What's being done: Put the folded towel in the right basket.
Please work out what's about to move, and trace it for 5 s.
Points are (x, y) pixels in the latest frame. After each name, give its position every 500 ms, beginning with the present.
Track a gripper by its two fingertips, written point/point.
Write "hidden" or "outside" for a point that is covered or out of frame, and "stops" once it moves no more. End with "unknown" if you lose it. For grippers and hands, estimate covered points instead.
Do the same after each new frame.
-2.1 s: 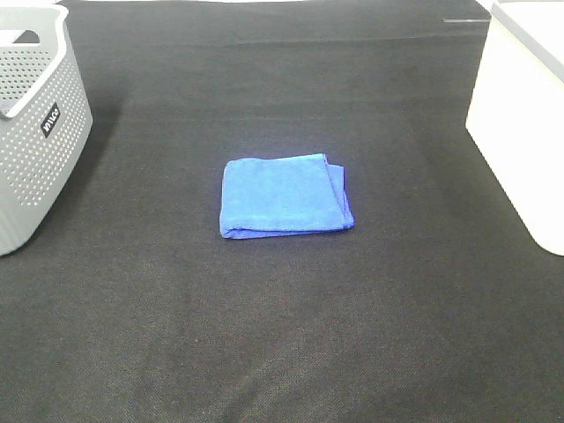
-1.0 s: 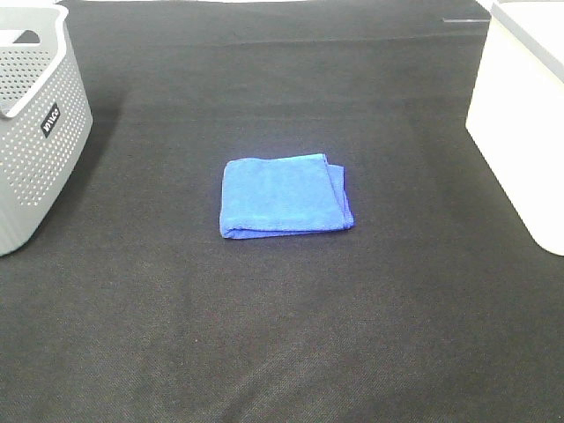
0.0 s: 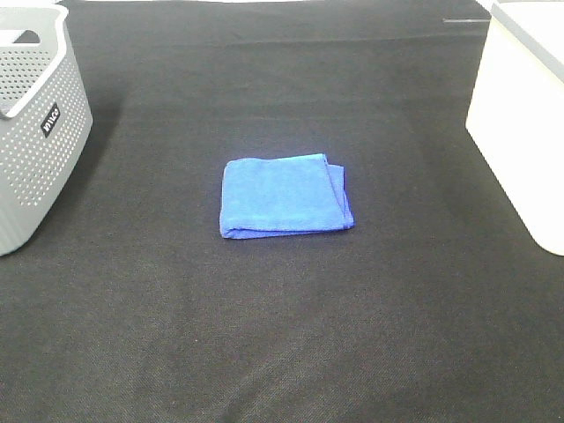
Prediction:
folded blue towel: (285, 197) (285, 197) (285, 197) (285, 197) (285, 197) (285, 197) (273, 198) (259, 200) (245, 203) hidden hidden
black robot gripper: outside outside outside outside (506, 34)/(513, 35) (371, 119)/(418, 139) (309, 156)/(352, 174) (271, 178)/(297, 188) (234, 199)/(241, 202) outside outside

